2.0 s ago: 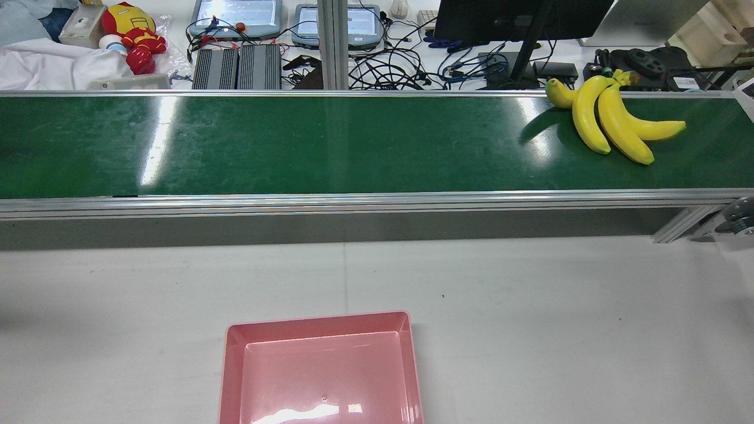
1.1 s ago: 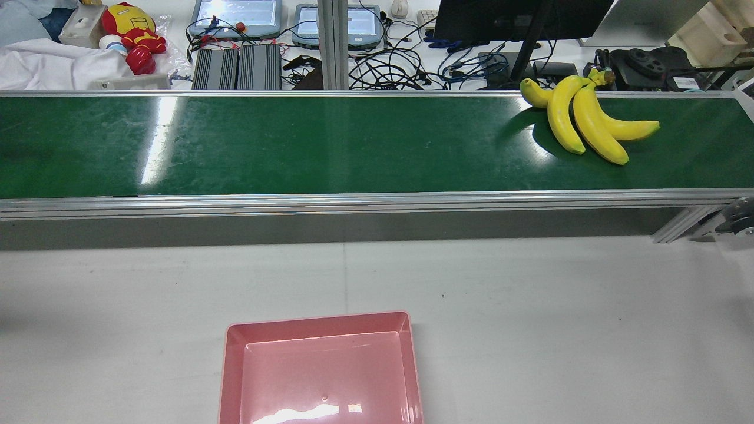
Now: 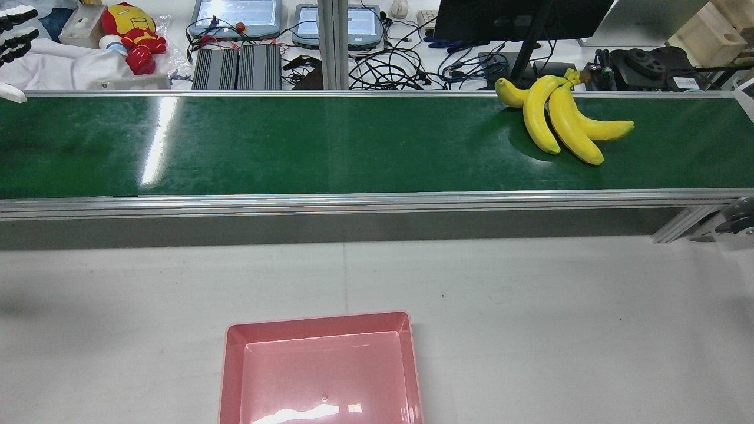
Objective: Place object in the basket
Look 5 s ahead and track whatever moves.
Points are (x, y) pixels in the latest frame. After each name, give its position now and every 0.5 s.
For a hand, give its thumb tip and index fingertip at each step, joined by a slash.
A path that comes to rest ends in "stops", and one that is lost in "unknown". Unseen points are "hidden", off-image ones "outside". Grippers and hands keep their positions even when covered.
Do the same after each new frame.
bunch of yellow bananas: (562, 115) (547, 115) (535, 115) (528, 115) (507, 115) (493, 115) (482, 115) (472, 115) (457, 115) (444, 115) (437, 115)
left five-fingered robot hand: (25, 100)/(35, 13) (25, 100)/(34, 13) (21, 98)/(30, 9) (26, 97)/(29, 11) (35, 97)/(28, 13) (35, 93)/(27, 14) (33, 96)/(25, 14) (32, 99)/(22, 16) (25, 97)/(31, 34) (26, 93)/(34, 44) (27, 93)/(35, 46)

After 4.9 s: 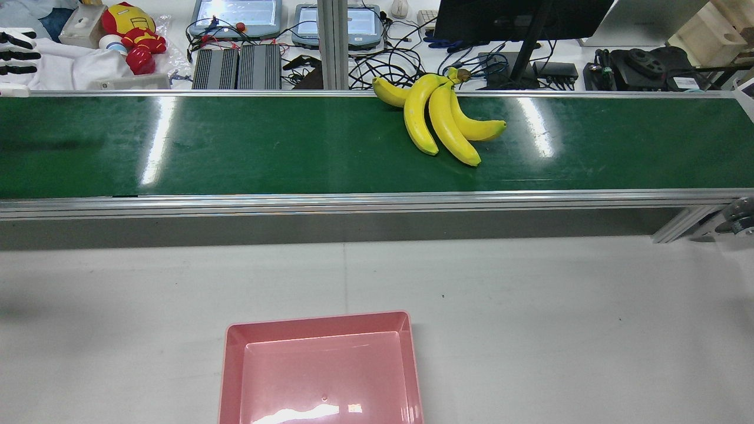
bunch of yellow bananas: (441, 115) (422, 115) (418, 115) (392, 115) (378, 115) (364, 115) (350, 115) (338, 115) (325, 115) (311, 115) (294, 115)
left five-fingered robot hand: (27, 92)/(34, 46) (28, 95)/(36, 45) (28, 95)/(38, 46) (25, 98)/(37, 46) (25, 98)/(37, 46) (26, 98)/(37, 47) (27, 98)/(38, 47) (31, 98)/(40, 49) (34, 99)/(42, 51) (39, 96)/(46, 50) (44, 91)/(50, 46)

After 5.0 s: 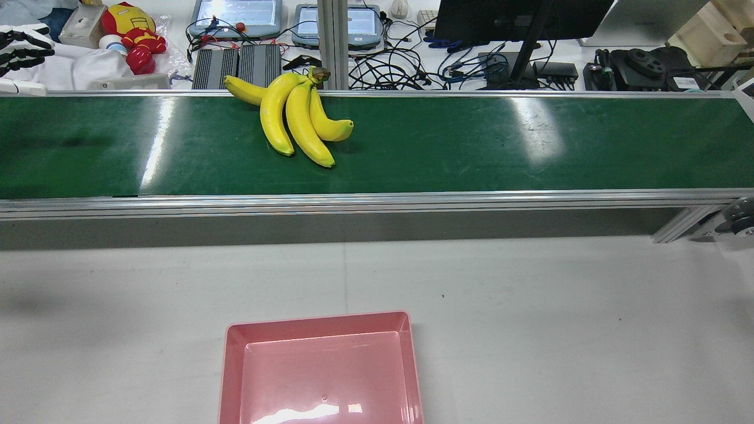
bunch of yellow bananas: (293, 115) (280, 115) (265, 115) (250, 115) (239, 115) (222, 115) (210, 115) (201, 114) (200, 111) (201, 108) (202, 105)
left five-fingered robot hand: (45, 91)/(51, 46) (54, 88)/(60, 38) (67, 79)/(71, 20) (104, 84)/(104, 7) (130, 93)/(130, 17) (154, 111)/(155, 49) (172, 110)/(167, 46) (180, 109)/(176, 47) (177, 106)/(174, 48) (176, 101)/(163, 62) (174, 96)/(151, 76)

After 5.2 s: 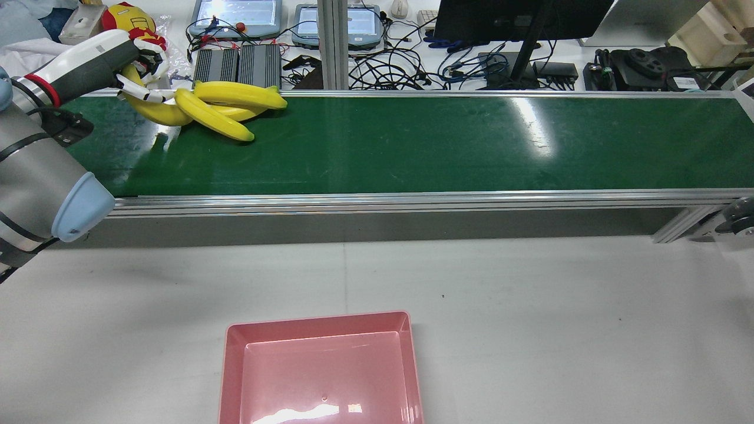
bunch of yellow bananas: (203, 104) (180, 102) (136, 106) (96, 153) (86, 236) (105, 300) (156, 340) (208, 381) (241, 404) (254, 406) (267, 407)
left five-fingered robot hand: (173, 94)/(147, 80) (136, 58)/(117, 42) (99, 41)/(81, 20) (69, 73)/(50, 47) (62, 150)/(40, 123) (82, 216)/(61, 187) (131, 270)/(116, 238) (181, 325)/(172, 289) (183, 354)/(203, 296) (130, 352)/(205, 249) (76, 350)/(207, 203)

